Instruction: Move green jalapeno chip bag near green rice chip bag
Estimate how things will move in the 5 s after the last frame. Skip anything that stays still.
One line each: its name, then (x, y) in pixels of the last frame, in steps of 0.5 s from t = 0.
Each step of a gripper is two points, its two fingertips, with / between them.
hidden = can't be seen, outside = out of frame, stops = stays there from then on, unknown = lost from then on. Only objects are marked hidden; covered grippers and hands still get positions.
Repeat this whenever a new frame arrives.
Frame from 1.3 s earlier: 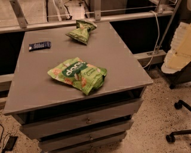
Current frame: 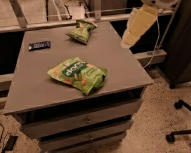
robot gripper with yellow fingers: (125, 46)/(123, 42) (101, 37)/(100, 33) (91, 34)/(90, 31) (87, 35)/(86, 31) (82, 34)/(82, 30) (78, 34)/(78, 30) (76, 37)/(76, 33) (74, 37)/(74, 33) (73, 35)/(74, 31) (74, 30)/(75, 27) (74, 27)/(76, 24)

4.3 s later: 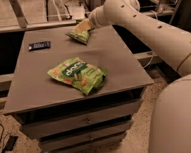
green jalapeno chip bag: (82, 32) (82, 32) (82, 32) (82, 31) (82, 28) (84, 22) (84, 19) (85, 24) (87, 31) (92, 40) (100, 45)
robot gripper with yellow fingers: (74, 31)/(75, 27) (74, 28)/(75, 25) (76, 29)/(77, 26) (78, 31)/(79, 28) (80, 27)/(81, 25) (83, 21)/(84, 19) (84, 18)/(84, 16) (84, 22)/(84, 20) (86, 29)/(87, 27) (92, 38)/(92, 36) (101, 46)/(101, 43)

